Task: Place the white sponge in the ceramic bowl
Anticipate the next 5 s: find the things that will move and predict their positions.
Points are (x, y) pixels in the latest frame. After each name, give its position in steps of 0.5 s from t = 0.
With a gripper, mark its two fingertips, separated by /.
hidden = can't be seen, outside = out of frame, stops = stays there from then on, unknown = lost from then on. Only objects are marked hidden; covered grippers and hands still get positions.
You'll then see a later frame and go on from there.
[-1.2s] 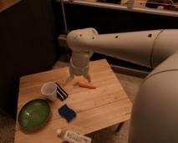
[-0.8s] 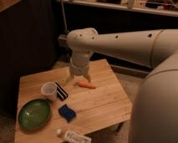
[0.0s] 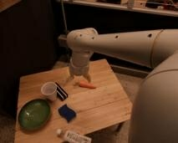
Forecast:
robot's right gripper: (86, 82)/(64, 87) (86, 83)/(64, 87) (84, 83)/(63, 88) (72, 93)/(50, 103) (64, 96)/(45, 109) (70, 98)/(53, 109) (72, 101)/(55, 112) (73, 104)/(56, 114) (72, 105)/(55, 116) (72, 106)/(55, 117) (71, 107)/(54, 119)

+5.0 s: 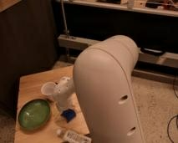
blue and white sponge: (67, 114) (68, 114) (68, 114) (69, 114) (68, 101) (57, 100) (45, 106) (39, 110) (35, 109) (35, 109) (38, 111)
robot's right gripper: (71, 107)/(54, 119) (71, 109)/(55, 120) (67, 113)/(61, 117) (65, 112)/(64, 113) (65, 99)/(64, 100) (54, 99)/(53, 99) (40, 106)/(39, 107) (34, 110)/(31, 113) (36, 104)/(21, 116) (38, 103)/(18, 117) (38, 103)/(18, 117)

